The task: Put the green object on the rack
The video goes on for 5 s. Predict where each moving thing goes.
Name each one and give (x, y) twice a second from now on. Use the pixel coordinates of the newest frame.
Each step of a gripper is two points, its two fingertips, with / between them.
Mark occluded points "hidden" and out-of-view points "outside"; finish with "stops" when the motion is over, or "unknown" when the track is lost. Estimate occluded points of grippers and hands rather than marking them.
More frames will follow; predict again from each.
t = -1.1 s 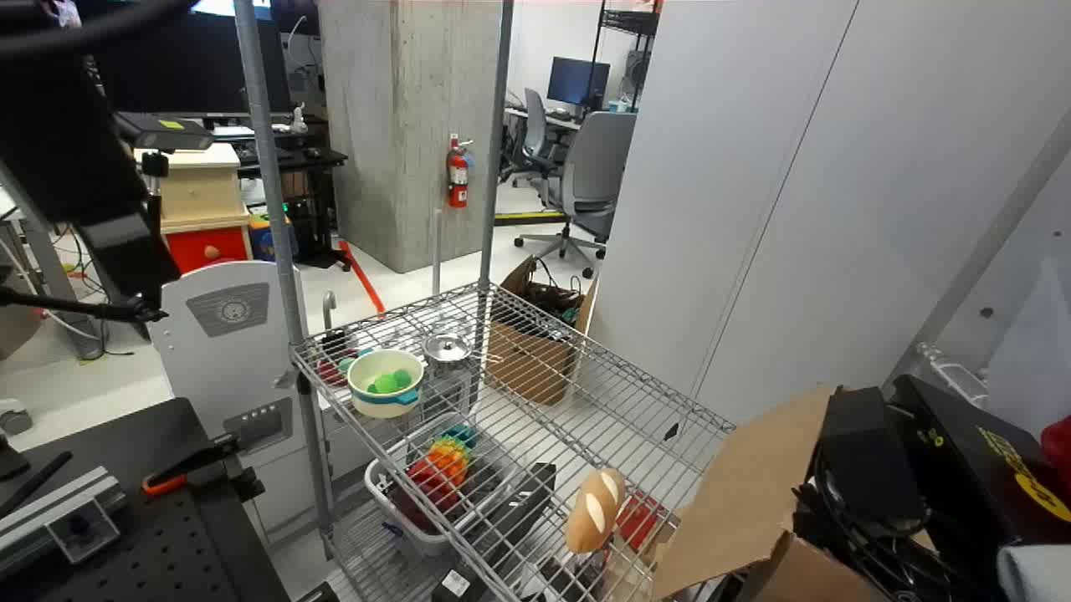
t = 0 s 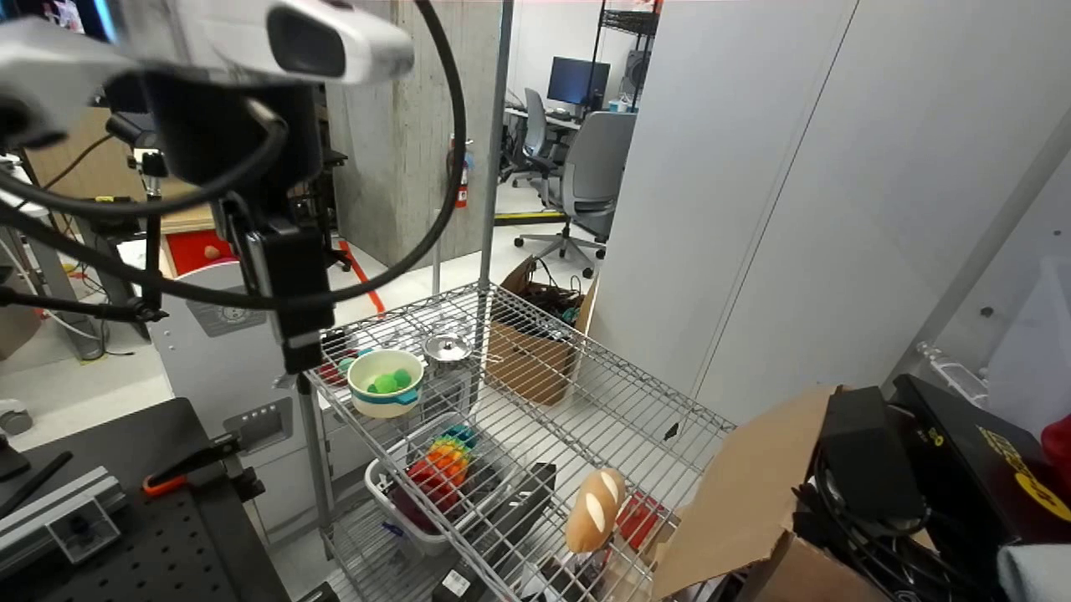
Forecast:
green plush toy: (390, 383) (390, 383) (390, 383) (390, 383) (390, 383) (390, 383) (390, 383) (392, 382) (399, 376) (406, 351) (452, 329)
gripper: (304, 367)/(267, 304) (335, 366)/(307, 327) (364, 337)/(342, 310) (382, 355)/(359, 330) (385, 374)/(361, 350) (395, 376)/(370, 353) (393, 383)/(377, 368) (392, 396)/(386, 391) (400, 397)/(399, 396) (401, 360)/(400, 359) (439, 336)/(438, 335)

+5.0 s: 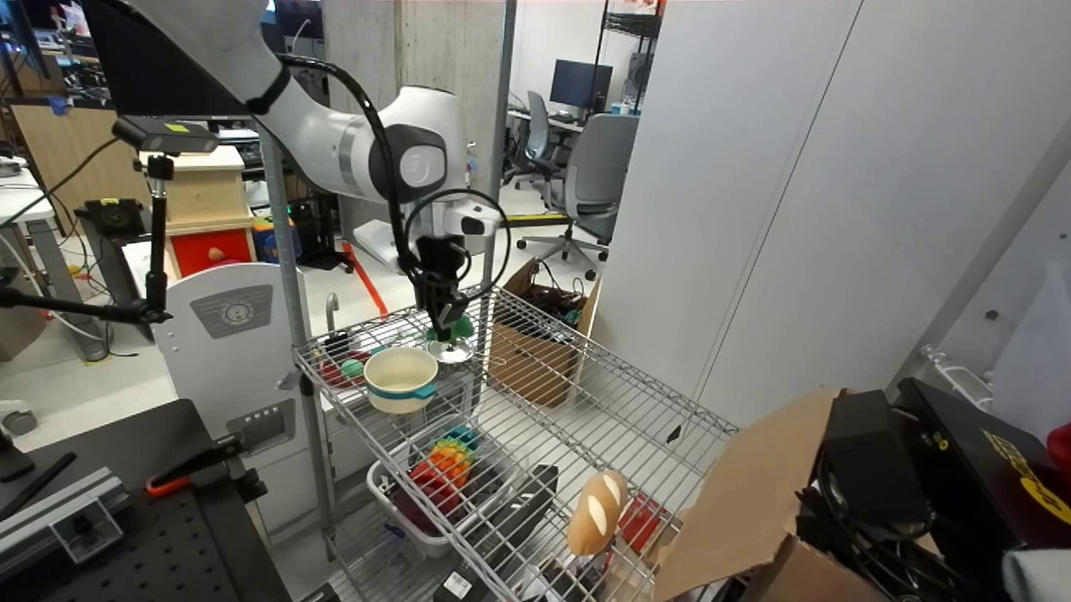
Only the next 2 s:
green plush toy: (452, 329) (506, 458) (512, 496) (513, 487) (514, 485)
gripper: (439, 336)/(438, 335) (501, 470)/(500, 468) (502, 514)/(498, 506) (493, 483)/(474, 456) (468, 438)/(441, 403)

